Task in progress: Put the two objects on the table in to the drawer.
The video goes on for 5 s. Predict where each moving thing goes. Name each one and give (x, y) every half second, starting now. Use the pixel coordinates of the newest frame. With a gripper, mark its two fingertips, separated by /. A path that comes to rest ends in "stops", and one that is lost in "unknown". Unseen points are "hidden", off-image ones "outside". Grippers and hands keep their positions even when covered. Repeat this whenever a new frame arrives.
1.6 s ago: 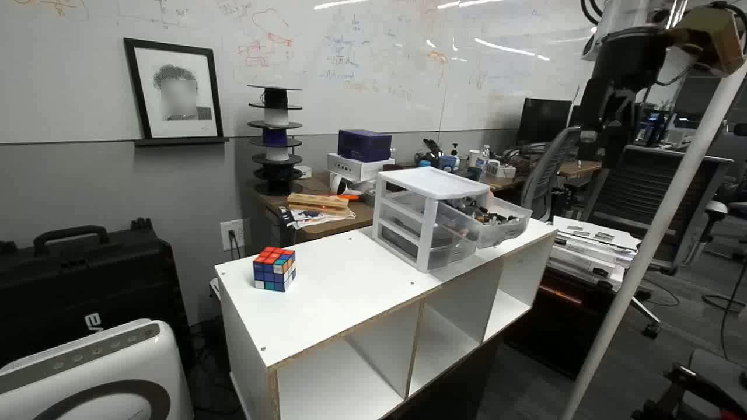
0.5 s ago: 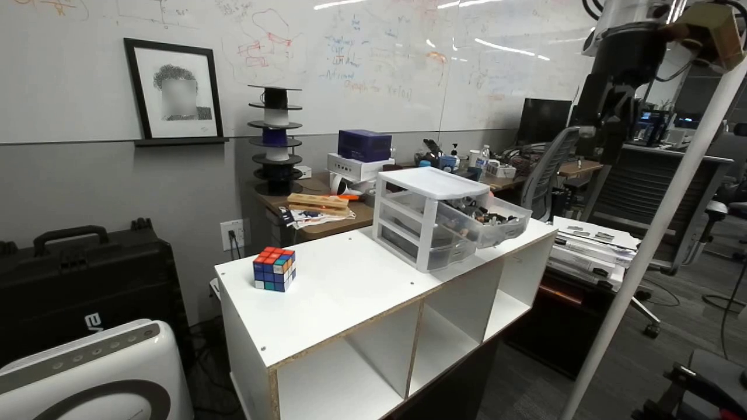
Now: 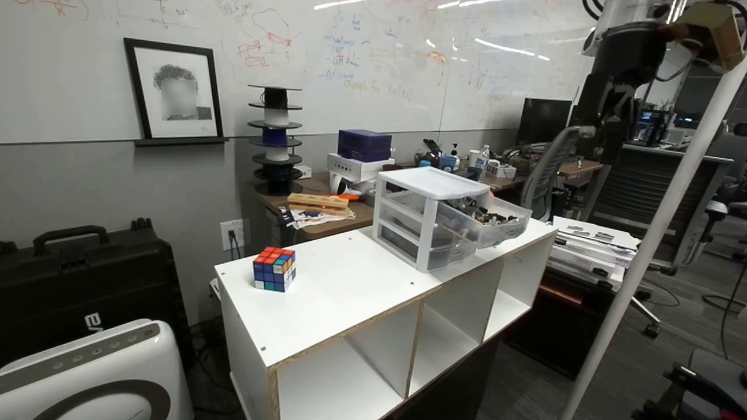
gripper: (607, 165)/(585, 158) (579, 143)/(551, 132) (536, 139)/(505, 123) (532, 166)/(501, 150) (522, 191)/(492, 177) (522, 212)/(493, 198) (519, 226)/(490, 213) (508, 231)/(492, 225) (504, 230)/(503, 230) (499, 210)/(498, 210) (512, 163)/(511, 163)

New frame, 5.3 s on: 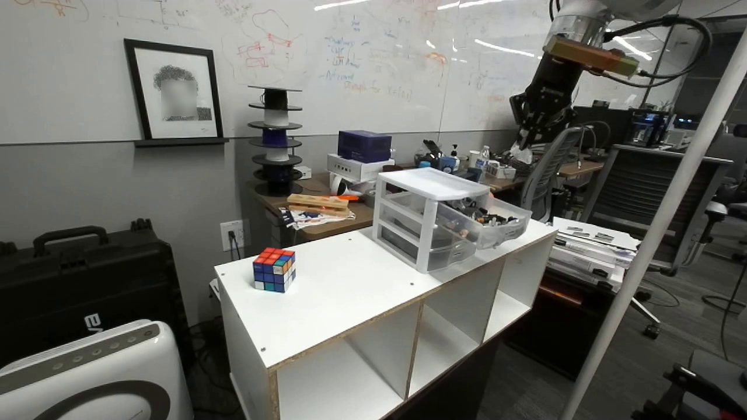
crumpled white packet: (521, 153) (511, 182) (496, 213) stops
gripper: (524, 150)/(524, 150) (516, 183)/(515, 182) (498, 212)/(497, 212) (490, 216)/(489, 216) (506, 192)/(483, 187) (513, 150)/(480, 137) (496, 181)/(467, 170) (474, 201)/(446, 190) (478, 206)/(451, 197) (480, 216)/(452, 209) (473, 221)/(457, 218)

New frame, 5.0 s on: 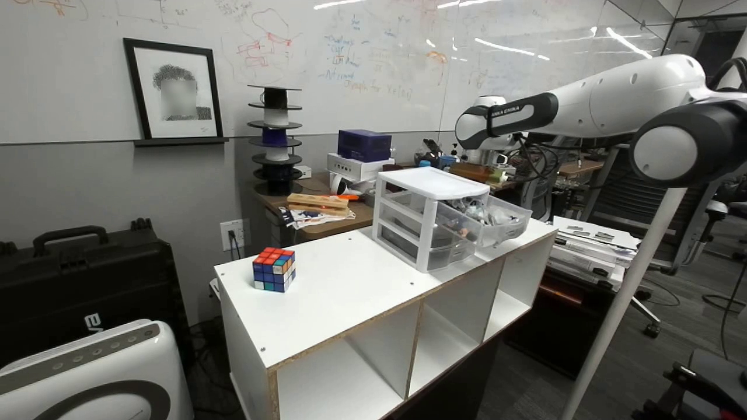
small dark object: hidden hidden hidden (472, 175) (479, 171) (482, 171) (476, 183) (467, 197) hidden hidden hidden
gripper: (473, 221)/(457, 218) (466, 219)/(462, 218) (468, 207)/(464, 207) (474, 177)/(471, 176) (484, 168)/(480, 168) (488, 164)/(484, 164) (484, 178)/(481, 179) (478, 191)/(475, 193) (499, 193)/(496, 195) (552, 189)/(551, 190) (557, 175)/(557, 176)

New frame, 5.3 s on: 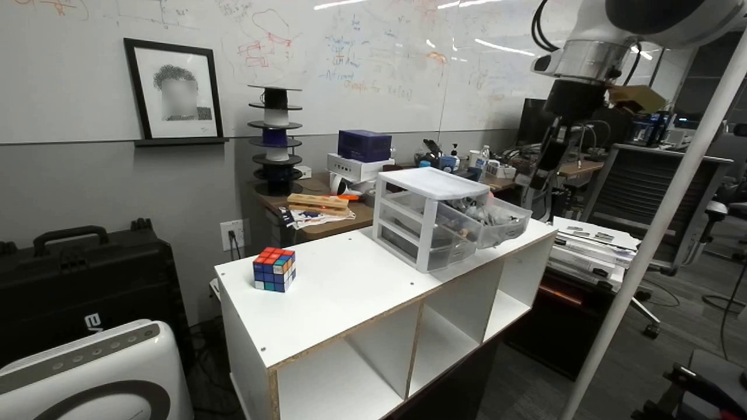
crumpled white packet: (491, 213) (485, 212) (472, 209) (472, 209) (472, 209) (472, 209) (471, 208) (469, 207) (467, 205) hidden hidden
clear plastic drawer: (482, 218) (482, 218) (482, 218) (482, 218) (482, 218) (481, 218) (478, 217) (474, 215) (469, 212) (447, 204) (434, 198)
gripper: (534, 188)/(534, 189) (496, 221)/(496, 223) (480, 221)/(481, 224) (486, 207)/(485, 219) (515, 207)/(519, 223) (531, 214)/(530, 228) (533, 247)/(519, 263) (521, 261)/(509, 273) (503, 259)/(501, 260) (485, 224)/(484, 225) (474, 212)/(472, 212)

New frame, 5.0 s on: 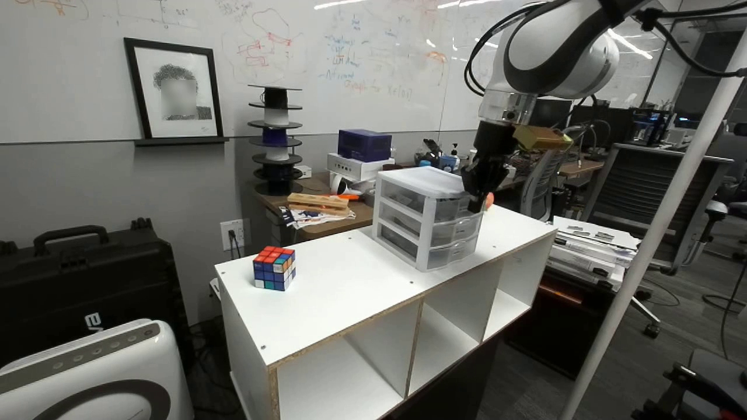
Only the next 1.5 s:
gripper: (474, 212)/(472, 212) (489, 222)/(487, 223) (538, 226)/(537, 227) (570, 222)/(570, 226)

